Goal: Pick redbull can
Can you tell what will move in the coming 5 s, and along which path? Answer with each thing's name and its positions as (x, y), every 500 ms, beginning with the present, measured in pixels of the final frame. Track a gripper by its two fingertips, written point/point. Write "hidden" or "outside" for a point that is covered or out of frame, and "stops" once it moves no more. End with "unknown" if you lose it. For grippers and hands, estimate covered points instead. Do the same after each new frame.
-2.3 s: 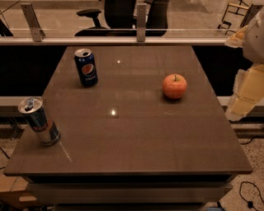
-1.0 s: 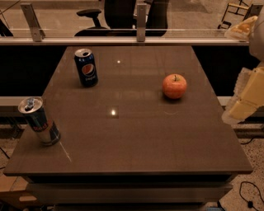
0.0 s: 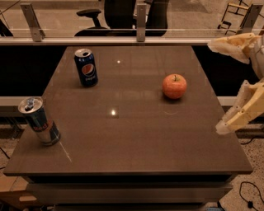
robot gripper: (210, 45)/(219, 130) (200, 46)/(212, 134) (189, 52)/(201, 139) (184, 62)/(188, 144) (183, 66)/(184, 145) (178, 64)/(177, 144) (164, 60)/(156, 140) (151, 58)/(137, 137) (137, 60)/(121, 138) (123, 63)/(106, 140) (109, 64)/(93, 140)

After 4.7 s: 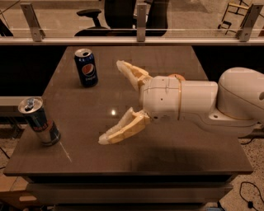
robot gripper: (118, 63)/(101, 141) (105, 65)/(90, 140) (93, 68)/(78, 143) (87, 72)/(69, 147) (80, 75)/(61, 148) (73, 77)/(54, 148) (65, 80)/(46, 148) (58, 81)/(38, 150) (49, 81)/(30, 150) (40, 84)/(24, 143) (28, 94)/(19, 127)

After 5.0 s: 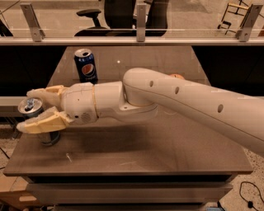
Red Bull can: (40, 122) (40, 122) (36, 122) (36, 120) (35, 115) (33, 111) (32, 106) (30, 100) (28, 95) (27, 91) (25, 88)
robot gripper: (28, 94)/(19, 127) (24, 97)/(18, 123) (19, 99)/(14, 121) (18, 98)/(13, 120) (15, 91)/(10, 115) (13, 87)/(9, 111) (11, 82)/(8, 107) (6, 75)/(2, 102) (2, 68)/(0, 96) (0, 64)/(0, 92) (0, 60)/(0, 89)

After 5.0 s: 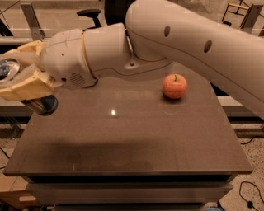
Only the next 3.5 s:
Red Bull can: (25, 88) (24, 85) (23, 83) (24, 81) (26, 77) (29, 73) (37, 61) (59, 55)
robot gripper: (0, 60)/(0, 89) (0, 57)/(0, 86) (0, 54)/(0, 85) (0, 51)/(0, 84) (0, 46)/(0, 81) (0, 40)/(0, 78) (0, 25)/(0, 66) (31, 18)/(26, 58)

